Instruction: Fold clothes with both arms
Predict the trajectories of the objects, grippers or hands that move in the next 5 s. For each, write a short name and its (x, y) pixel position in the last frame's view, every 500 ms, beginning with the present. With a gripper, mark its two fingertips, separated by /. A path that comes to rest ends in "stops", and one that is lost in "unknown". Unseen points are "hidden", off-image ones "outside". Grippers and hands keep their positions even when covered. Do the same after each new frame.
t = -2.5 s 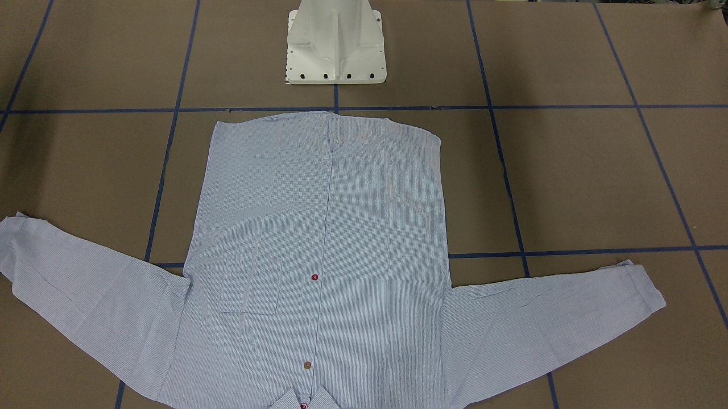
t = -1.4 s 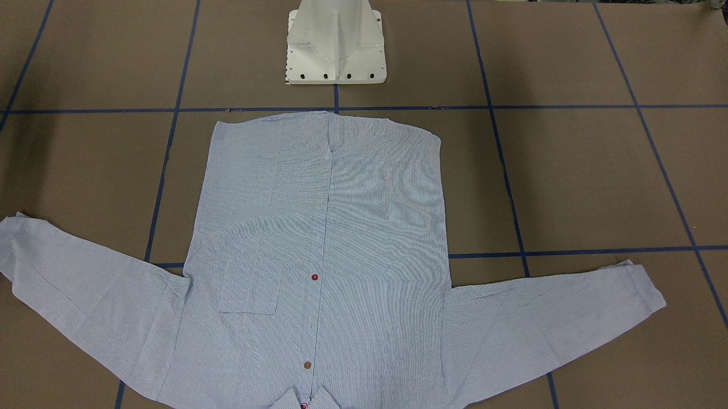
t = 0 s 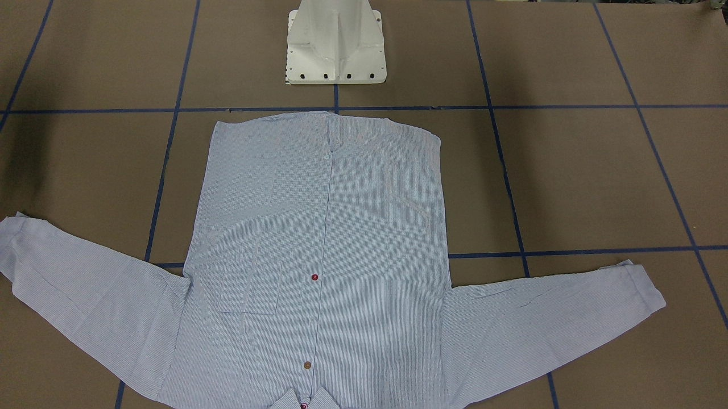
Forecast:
light blue striped shirt: (323, 284) (323, 284) (323, 284) (323, 284) (323, 284) (323, 284) (324, 284) (326, 284) (336, 285) (340, 285) (343, 284)
robot's right gripper: outside (13, 216)/outside (17, 222)/outside (18, 227)/outside (21, 225)/outside (23, 223)/(3, 216) (20, 221)/(20, 221) (67, 237)/(67, 236) (185, 258)/(185, 257) (280, 278)/(280, 278) (339, 277)/(339, 277)

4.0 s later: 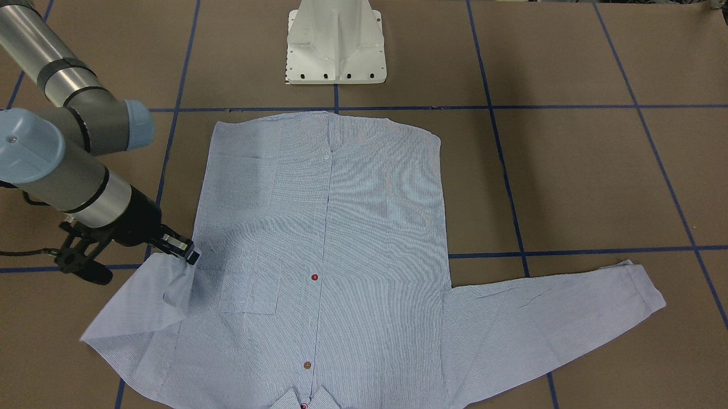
robot's left gripper: outside outside outside outside outside outside outside/(727, 107) outside/(713, 168) (713, 227)/(676, 221) (649, 252)/(621, 253) (638, 260)/(613, 262)
robot's right gripper: (193, 259)/(192, 259) (287, 279)/(286, 278) (342, 277)/(341, 277) (360, 275)/(360, 275) (381, 282)/(380, 282) (398, 279)/(387, 277) (426, 267)/(386, 259) (348, 266)/(309, 257) (240, 259)/(207, 249) (191, 249)/(159, 240) (185, 249)/(153, 239)

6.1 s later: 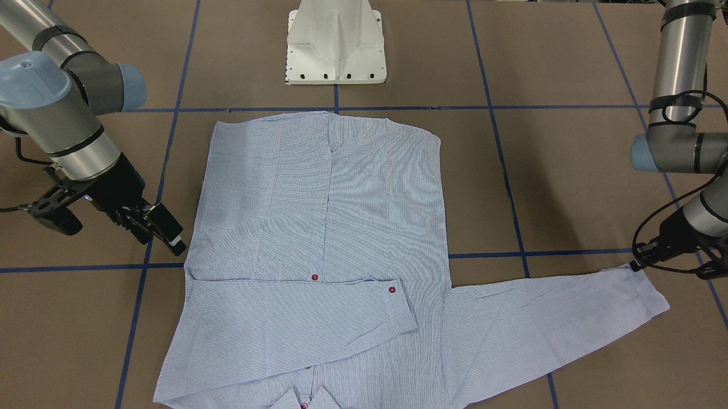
light blue striped shirt: (347, 282) (339, 279) (332, 276) (325, 274) (320, 272) stops
robot's left gripper: (634, 268)/(631, 268) (635, 274)/(635, 274) (568, 287)/(568, 287) (392, 259)/(392, 259) (293, 244)/(293, 244) (278, 236)/(277, 236) (271, 232)/(247, 236) (307, 193)/(268, 193) (374, 157)/(338, 148) (386, 149)/(350, 138) (391, 150)/(355, 139)
robot's right gripper: (181, 253)/(150, 243) (180, 253)/(149, 243) (143, 253)/(114, 241) (45, 256)/(15, 245) (12, 249)/outside (10, 248)/outside (15, 248)/outside (114, 208)/(86, 201) (187, 144)/(161, 136) (217, 123)/(194, 114) (236, 126)/(214, 116)

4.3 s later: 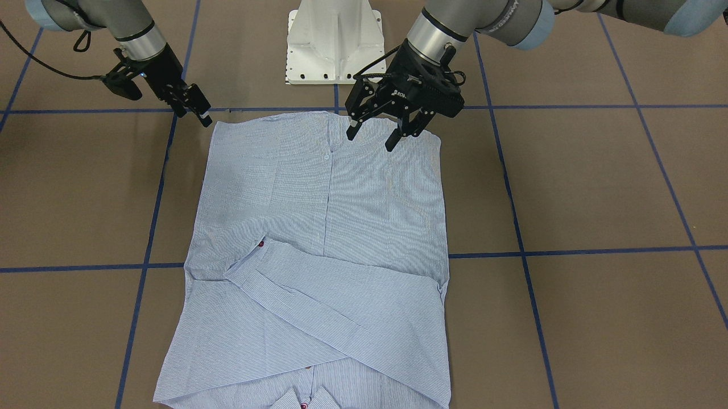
robot's left gripper: (385, 150)/(350, 139) (389, 149)/(353, 138) (392, 149)/(357, 139) (396, 150)/(361, 140) (397, 149)/(362, 139) (409, 146)/(376, 140) (442, 122)/(414, 124) (449, 124)/(428, 128) (447, 133)/(428, 137) (445, 137)/(428, 141) (443, 140)/(426, 143)
robot's right gripper: (209, 127)/(185, 118) (232, 124)/(210, 114) (234, 127)/(216, 118) (229, 130)/(214, 123) (226, 130)/(215, 125) (220, 127)/(219, 126) stops

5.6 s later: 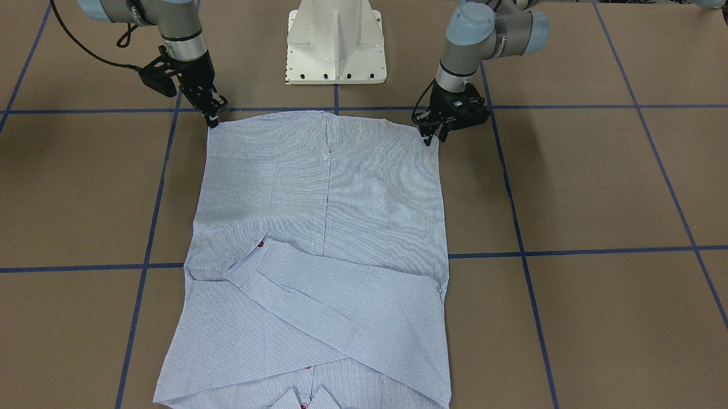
light blue striped shirt: (315, 269) (315, 269) (315, 269) (316, 268) (321, 256) (325, 246) (327, 236) (329, 227) (331, 239) (332, 257) (333, 274)
robot's left gripper: (440, 142)/(426, 145) (440, 142)/(430, 145) (435, 143)/(435, 143) (431, 136)/(431, 136) (439, 113)/(439, 113) (425, 77)/(425, 77) (417, 59)/(417, 59) (436, 78)/(436, 78) (457, 97)/(457, 97) (467, 155)/(466, 155) (482, 200)/(482, 200)
robot's right gripper: (215, 128)/(214, 128) (215, 128)/(215, 128) (215, 128)/(215, 128) (215, 128)/(214, 128) (212, 118)/(212, 118) (225, 92)/(225, 91) (222, 82)/(222, 82) (210, 101)/(210, 101) (178, 108)/(178, 108) (189, 139)/(189, 139) (193, 207)/(192, 207)

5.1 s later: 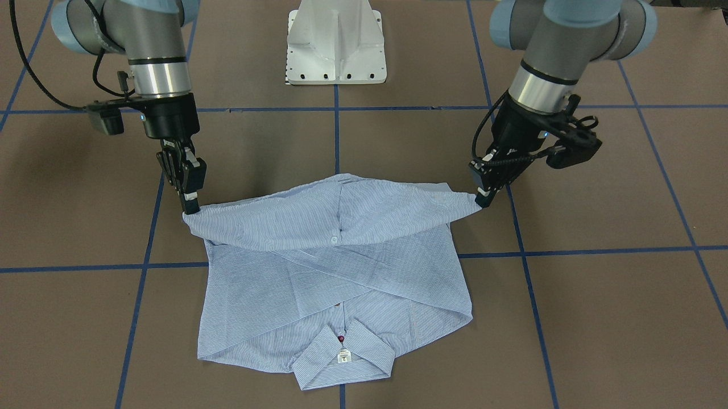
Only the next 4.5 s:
light blue striped shirt: (333, 276) (334, 281) (336, 284) (338, 287) stops
robot's left gripper: (481, 207)/(481, 207) (472, 264)/(472, 265) (484, 292)/(484, 292) (500, 312)/(498, 312) (524, 312)/(492, 320) (531, 296)/(491, 303) (535, 288)/(495, 294) stops
robot's right gripper: (192, 215)/(192, 214) (194, 281)/(194, 281) (212, 324)/(212, 324) (196, 354)/(196, 354) (197, 362)/(196, 360) (197, 356)/(186, 339) (204, 273)/(192, 259) (216, 238)/(204, 226) (221, 231)/(209, 219) (221, 225)/(217, 221)

